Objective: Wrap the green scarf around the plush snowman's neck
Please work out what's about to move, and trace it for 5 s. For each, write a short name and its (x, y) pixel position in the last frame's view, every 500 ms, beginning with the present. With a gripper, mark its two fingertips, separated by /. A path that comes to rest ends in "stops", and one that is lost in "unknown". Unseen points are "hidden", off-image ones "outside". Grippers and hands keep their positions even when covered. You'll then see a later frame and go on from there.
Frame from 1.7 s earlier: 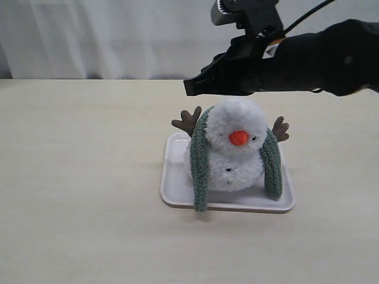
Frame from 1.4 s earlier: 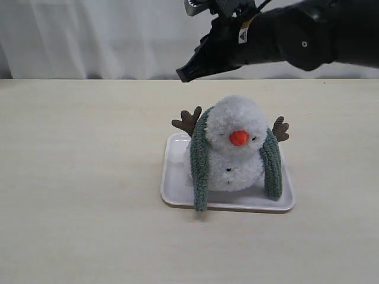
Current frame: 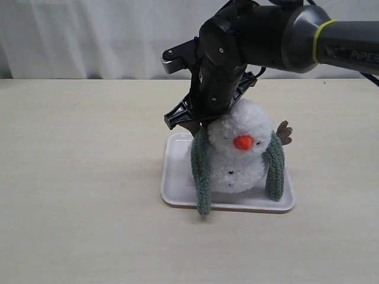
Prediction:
green scarf: (235, 162) (235, 162) (235, 162) (235, 162) (235, 162) (238, 161) (245, 160) (248, 163) (246, 165) stops
robot's right gripper: (203, 122)/(205, 121) (201, 130)/(203, 129) (185, 108)/(198, 103) (171, 174)/(187, 163) (183, 201)/(208, 186) (214, 197)/(216, 196) (255, 194)/(257, 192) (253, 203)/(258, 198) (236, 207)/(254, 193) (189, 133)/(192, 132) (204, 145)/(206, 143)

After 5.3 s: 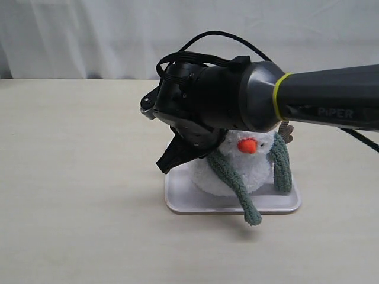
green scarf: (246, 167) (246, 168) (245, 169) (245, 169) (245, 169) (244, 168) (243, 170) (240, 173) (237, 175) (236, 178) (239, 176)
robot's right gripper: (204, 148)/(206, 146) (207, 131)/(209, 130) (209, 153)/(211, 151) (218, 136)/(220, 134) (276, 144)/(308, 130) (266, 175)/(292, 166) (290, 178)/(293, 178) (271, 192)/(273, 192) (247, 197)/(250, 197) (242, 207)/(255, 204) (232, 252)/(258, 247)

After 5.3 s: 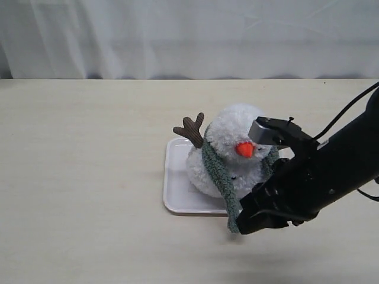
robot's right gripper: (238, 229)/(253, 225) (258, 160)/(260, 159) outside outside outside outside outside outside stops

